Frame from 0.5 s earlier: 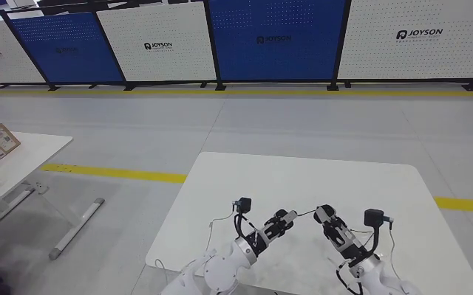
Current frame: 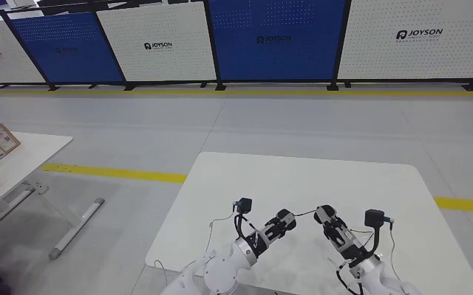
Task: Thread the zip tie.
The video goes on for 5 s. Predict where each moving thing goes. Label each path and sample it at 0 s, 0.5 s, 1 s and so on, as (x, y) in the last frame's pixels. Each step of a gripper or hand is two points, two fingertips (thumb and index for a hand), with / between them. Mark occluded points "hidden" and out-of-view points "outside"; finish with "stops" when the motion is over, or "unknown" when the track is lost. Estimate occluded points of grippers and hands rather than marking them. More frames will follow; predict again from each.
black zip tie: (307, 212) (308, 213) (308, 214) (305, 209) (294, 199) (295, 199) (299, 202) (302, 205) (306, 207) stops
robot's left gripper: (294, 213)/(295, 213) (298, 214)/(298, 214) (296, 213)/(296, 213) (290, 207)/(291, 207) (283, 199)/(283, 199) (283, 200)/(283, 199) (288, 202)/(288, 202) (291, 204)/(291, 204) (295, 208)/(295, 208) stops
robot's right gripper: (316, 207)/(316, 207) (313, 208)/(313, 208) (312, 208)/(313, 208) (315, 217)/(329, 215) (306, 221)/(325, 217) (297, 224)/(324, 217) (294, 222)/(323, 213) (291, 216)/(309, 211) (295, 214)/(302, 211) (294, 213)/(303, 209) (297, 211)/(298, 211)

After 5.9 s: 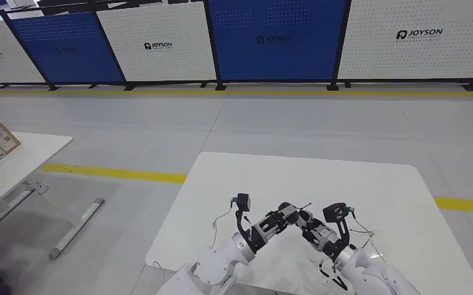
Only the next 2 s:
black zip tie: (299, 209) (295, 211) (296, 204) (268, 196) (256, 196)
robot's left gripper: (296, 205)/(296, 205) (295, 205)/(295, 205) (290, 202)/(290, 202) (264, 193)/(263, 193) (252, 194)/(252, 194)
robot's right gripper: (294, 215)/(294, 215) (292, 216)/(293, 215) (294, 213)/(296, 212) (347, 213)/(368, 210) (380, 212)/(397, 213)

